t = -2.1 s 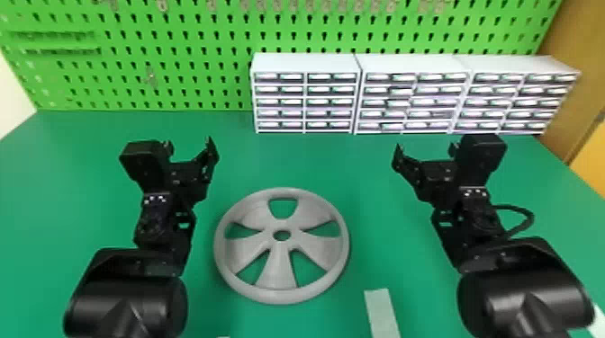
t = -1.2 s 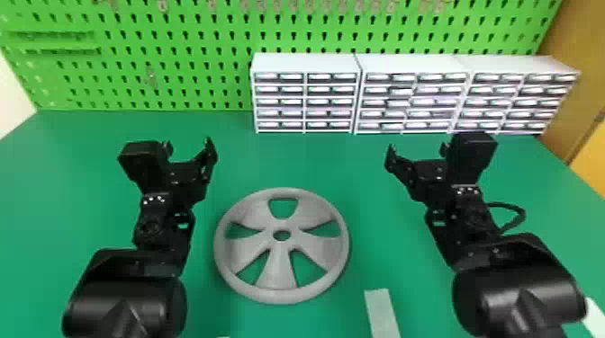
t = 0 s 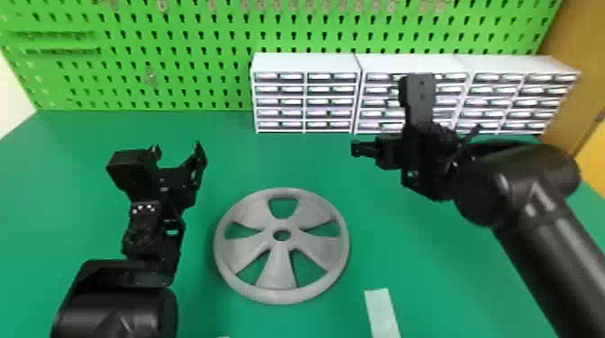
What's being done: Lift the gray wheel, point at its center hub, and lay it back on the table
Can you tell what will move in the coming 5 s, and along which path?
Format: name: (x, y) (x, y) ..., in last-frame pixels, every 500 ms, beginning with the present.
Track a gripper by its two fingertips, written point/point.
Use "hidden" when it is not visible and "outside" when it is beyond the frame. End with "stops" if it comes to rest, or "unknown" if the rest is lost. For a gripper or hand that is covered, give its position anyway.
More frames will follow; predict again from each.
robot's left gripper: (163, 145)/(199, 142) (164, 144)/(201, 143) (169, 145)/(206, 147) (173, 145)/(210, 149) (173, 143)/(210, 147) (174, 141)/(211, 145) (176, 140)/(213, 144) (176, 139)/(213, 143) (176, 139)/(214, 143) (177, 139)/(214, 143) (169, 137)/(206, 139)
robot's right gripper: (356, 141)/(398, 136) (345, 160)/(385, 154) (340, 182)/(378, 178) (331, 197)/(369, 192) (321, 210)/(359, 203) (317, 219)/(354, 211) (315, 225)/(350, 215) (320, 224)/(343, 217) (331, 219)/(335, 218) (331, 218)/(334, 217) (332, 214)/(336, 213)

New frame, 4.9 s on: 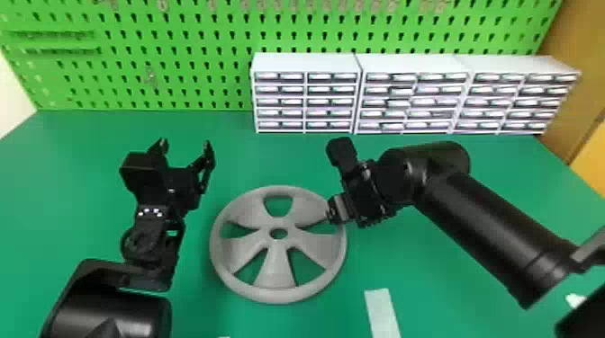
gray five-spoke wheel: (278, 244) (285, 228) (310, 204) (334, 180) (335, 131) (337, 97) (325, 89) (319, 84) (314, 89) (312, 91) (310, 94)
robot's left gripper: (170, 138)/(207, 141) (167, 133)/(205, 135) (161, 134)/(200, 136) (157, 136)/(195, 138) (154, 137)/(193, 139) (155, 137)/(193, 139) (155, 138)/(194, 139) (155, 139)/(194, 140) (160, 137)/(199, 137) (166, 135)/(204, 135) (180, 131)/(194, 130)
robot's right gripper: (331, 216)/(335, 215) (339, 200)/(342, 198) (369, 190)/(373, 188) (385, 156)/(389, 155) (393, 113)/(397, 112) (402, 82)/(407, 82) (395, 75)/(400, 74) (392, 74)/(397, 73) (390, 79)/(396, 78) (386, 83)/(392, 82) (383, 83)/(388, 82)

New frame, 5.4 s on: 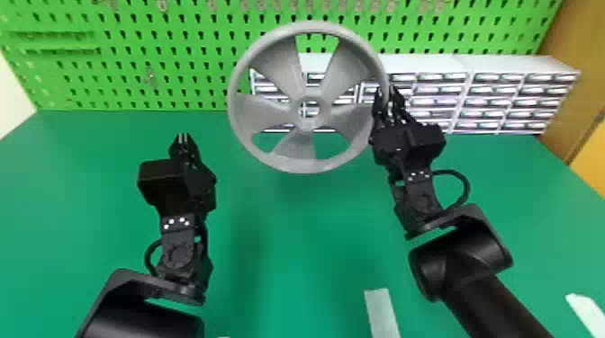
gray five-spoke wheel: (308, 96) (307, 100) (303, 105) (303, 104) (304, 102) (305, 100) (306, 104) (302, 107) stops
robot's left gripper: (187, 134)/(187, 134) (201, 135)/(202, 134) (242, 142)/(243, 141) (285, 147)/(286, 147) (313, 142)/(314, 142) (321, 137)/(321, 137) (307, 131)/(307, 131) (306, 121)/(307, 121) (302, 112)/(303, 112) stops
robot's right gripper: (383, 83)/(388, 82) (382, 86)/(387, 85) (375, 89)/(380, 88) (374, 89)/(379, 88) (375, 84)/(380, 83) (378, 83)/(383, 82) (378, 88)/(383, 87) (374, 90)/(380, 89) stops

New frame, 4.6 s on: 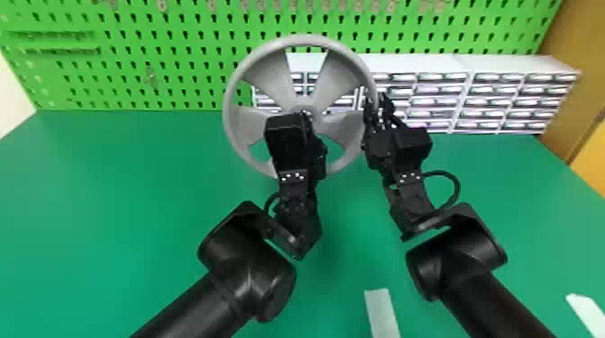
gray five-spoke wheel: (301, 108) (300, 107) (301, 107) (301, 106) (303, 105) (305, 105) (307, 107) (310, 109) (313, 108) (315, 108) (320, 111)
robot's left gripper: (302, 113)/(303, 113) (301, 113)/(302, 113) (302, 113)/(302, 113) (302, 112)/(303, 112) (302, 114)/(303, 114) (304, 117)/(305, 117) (302, 119)/(303, 119) (294, 120)/(295, 120) (295, 123)/(295, 123) (292, 127)/(293, 127) (259, 124)/(260, 124)
robot's right gripper: (372, 91)/(378, 90) (373, 90)/(378, 89) (373, 91)/(378, 89) (373, 90)/(378, 89) (374, 90)/(379, 89) (377, 91)/(382, 90) (377, 92)/(382, 91) (379, 94)/(384, 93) (383, 92)/(388, 91) (384, 92)/(389, 91) (388, 97)/(393, 96)

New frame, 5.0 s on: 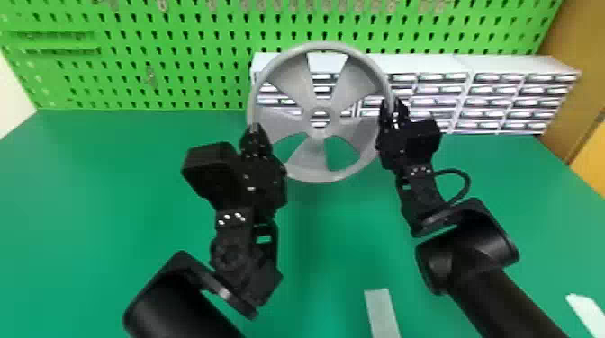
gray five-spoke wheel: (320, 111) (321, 116) (320, 122) (319, 136) (317, 149) (314, 165) (308, 184) (305, 212) (303, 229) (303, 233) (305, 234)
robot's left gripper: (259, 124)/(260, 124) (212, 115)/(212, 115) (186, 108)/(187, 108) (165, 104)/(166, 104) (170, 104)/(171, 104) (172, 103)/(173, 103) stops
robot's right gripper: (388, 97)/(393, 96) (388, 101)/(393, 100) (387, 106)/(391, 105) (383, 117)/(387, 116) (378, 122)/(383, 121) (372, 147)/(376, 146) (364, 166)/(368, 165) (359, 191)/(363, 190) (356, 206)/(360, 205) (358, 213)/(362, 212) (351, 212)/(369, 208)

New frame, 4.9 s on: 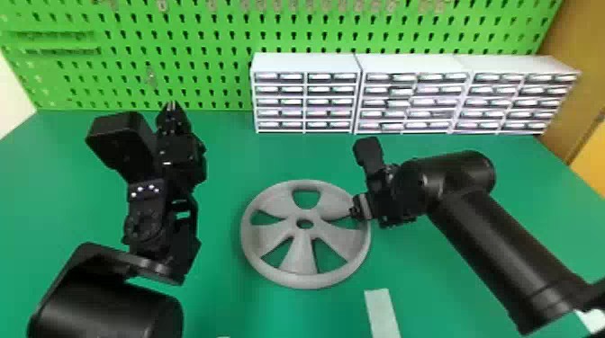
robot's left gripper: (177, 103)/(178, 103) (177, 103)/(178, 103) (178, 104)/(178, 104) (179, 106)/(180, 106) (186, 110)/(187, 110) (189, 110)/(190, 110) (177, 117)/(209, 112) (176, 130)/(213, 123) (177, 129)/(214, 122) (174, 87)/(211, 83) outside
robot's right gripper: (355, 212)/(366, 209) (346, 211)/(374, 205) (347, 201)/(372, 197) (351, 156)/(378, 154) (356, 124)/(385, 123) (358, 108)/(389, 106) (358, 109)/(390, 107) (358, 109)/(390, 107) (360, 109)/(392, 106) (366, 60)/(403, 56) outside

